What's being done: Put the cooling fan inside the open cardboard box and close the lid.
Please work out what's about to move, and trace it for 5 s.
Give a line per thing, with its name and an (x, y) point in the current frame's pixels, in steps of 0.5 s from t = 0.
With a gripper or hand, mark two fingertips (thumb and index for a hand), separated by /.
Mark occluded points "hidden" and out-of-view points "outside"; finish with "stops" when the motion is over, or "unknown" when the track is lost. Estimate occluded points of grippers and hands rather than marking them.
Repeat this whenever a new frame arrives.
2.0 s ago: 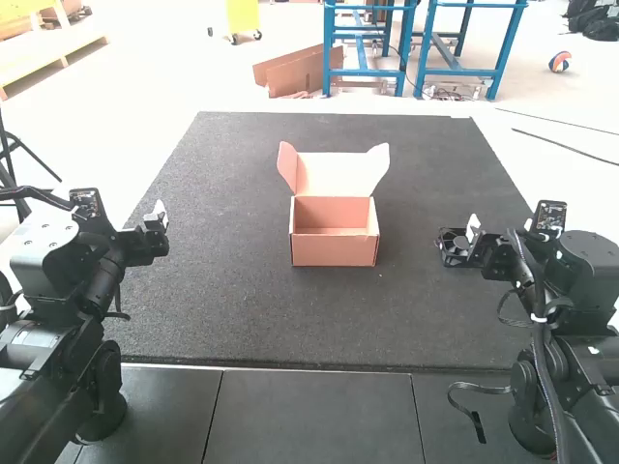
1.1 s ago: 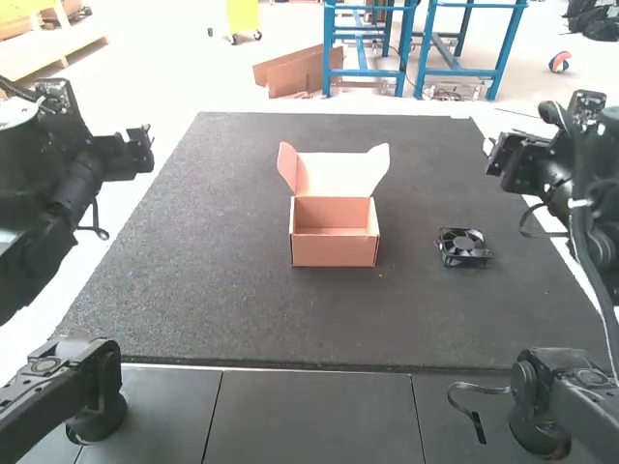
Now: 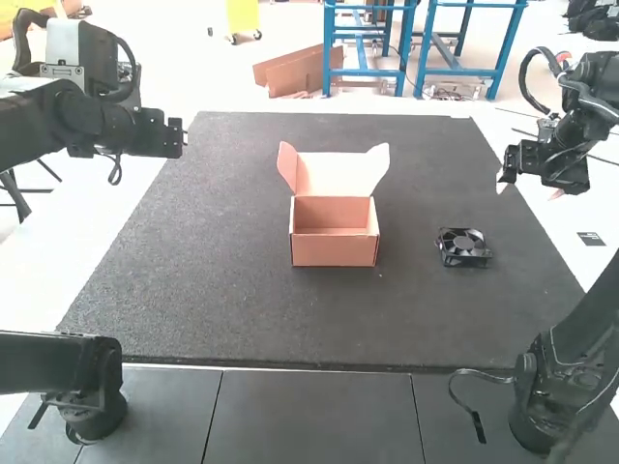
black cooling fan: (464, 247) (464, 247) (464, 247) (464, 247) (471, 245) (472, 227) (452, 181) (384, 180) (338, 179) (334, 196) (331, 219)
robot's left gripper: (127, 138)/(181, 139) (127, 136)/(181, 137) (127, 136)/(181, 137) (127, 138)/(181, 139) (126, 137)/(180, 137) (126, 138)/(180, 138) (131, 141)/(184, 142) (133, 148)/(186, 150) stops
robot's right gripper: (501, 190)/(545, 196) (486, 227)/(527, 233) (484, 235)/(524, 240) (482, 248)/(522, 252) (491, 250)/(491, 250) (500, 228)/(500, 228) (475, 187)/(475, 187) (387, 183)/(387, 183) (359, 178)/(359, 178) (358, 194)/(358, 194) (347, 221)/(352, 221)

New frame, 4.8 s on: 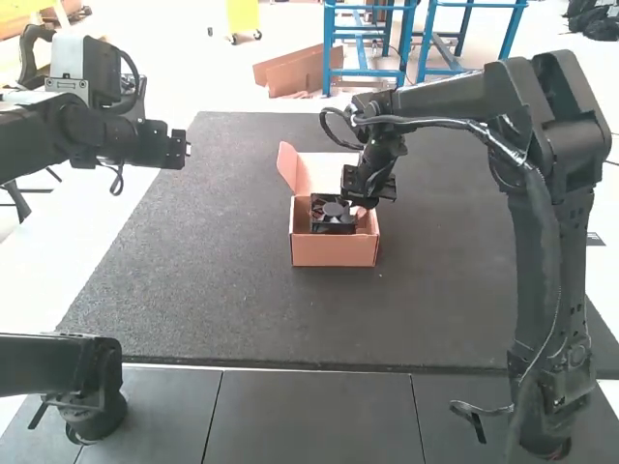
black cooling fan: (333, 215) (328, 226) (325, 235) stops
robot's left gripper: (132, 147)/(184, 149) (132, 143)/(185, 145) (172, 154)/(219, 157) (203, 154)/(245, 154) (216, 158)/(255, 158) (231, 162)/(269, 159) (255, 154)/(292, 153) (255, 156)/(292, 154) (256, 151)/(293, 149) (268, 152)/(305, 151) (266, 152)/(304, 151)
robot's right gripper: (354, 213)/(354, 213) (323, 205)/(360, 212) (365, 143)/(404, 147) (376, 135)/(412, 139) (370, 133)/(404, 140) (364, 145)/(395, 152) (372, 143)/(386, 146) (378, 146)/(379, 146) (380, 147)/(380, 147) (384, 148)/(384, 148) (383, 157)/(383, 157)

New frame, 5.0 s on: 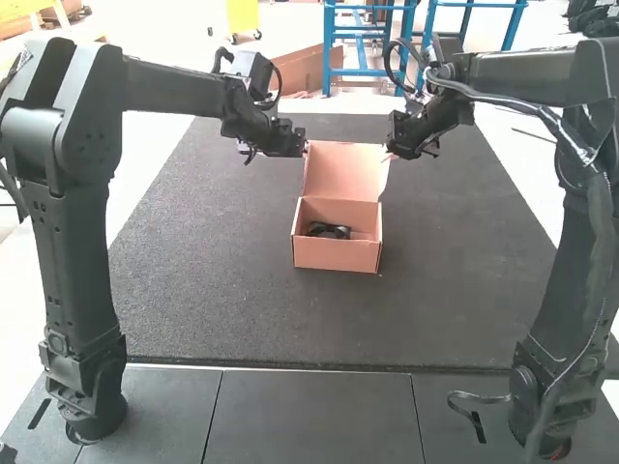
cardboard box with hinged lid: (340, 208) (340, 207) (339, 208) (338, 208) (335, 213) (334, 218) (334, 220) (334, 221) (334, 225) (334, 232) (334, 232)
robot's left gripper: (266, 152)/(304, 151) (263, 151)/(301, 150) (263, 157)/(301, 156) (269, 166)/(307, 166) (265, 183)/(303, 183) (249, 174)/(288, 180) (253, 123)/(295, 129) (287, 141)/(327, 150) (282, 168)/(321, 179) (272, 201)/(309, 213) (261, 101)/(304, 108)
robot's right gripper: (383, 157)/(383, 157) (385, 166)/(385, 166) (387, 172)/(387, 172) (384, 185)/(384, 185) (374, 210)/(374, 210) (369, 223)/(388, 225) (392, 169)/(431, 175) (443, 146)/(487, 154) (441, 160)/(484, 169) (437, 168)/(479, 178) (435, 164)/(477, 174)

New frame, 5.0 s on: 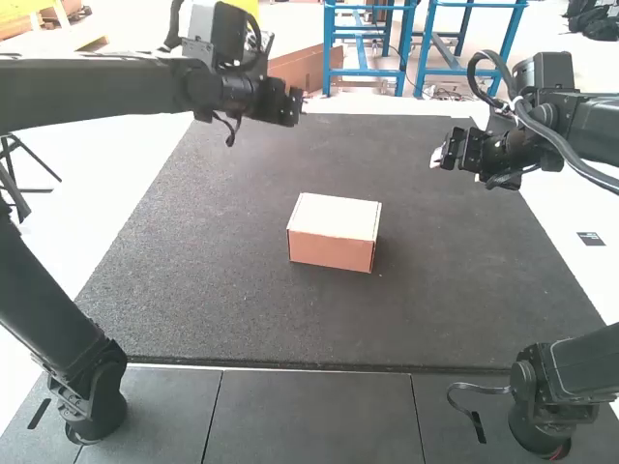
hand on the left: outside outside (522, 83)/(526, 88) (483, 85)/(488, 90) (440, 84)/(446, 89) (284, 39)/(288, 42) (250, 37)/(254, 41) outside outside outside outside
hand on the right: outside outside outside (524, 75)/(528, 78) outside outside (312, 27)/(314, 30) outside outside outside outside
robot's left gripper: (261, 101)/(304, 108) (215, 83)/(261, 86) (172, 130)/(220, 136) (164, 169)/(213, 181) (158, 186)/(209, 202) (152, 210)/(202, 219) (134, 216)/(185, 218) (104, 215)/(158, 211) stops
robot's right gripper: (435, 164)/(477, 174) (440, 122)/(484, 123) (455, 156)/(503, 155) (470, 172)/(523, 171) (467, 205)/(519, 202) (469, 223)/(522, 218) (470, 225)/(523, 222) stops

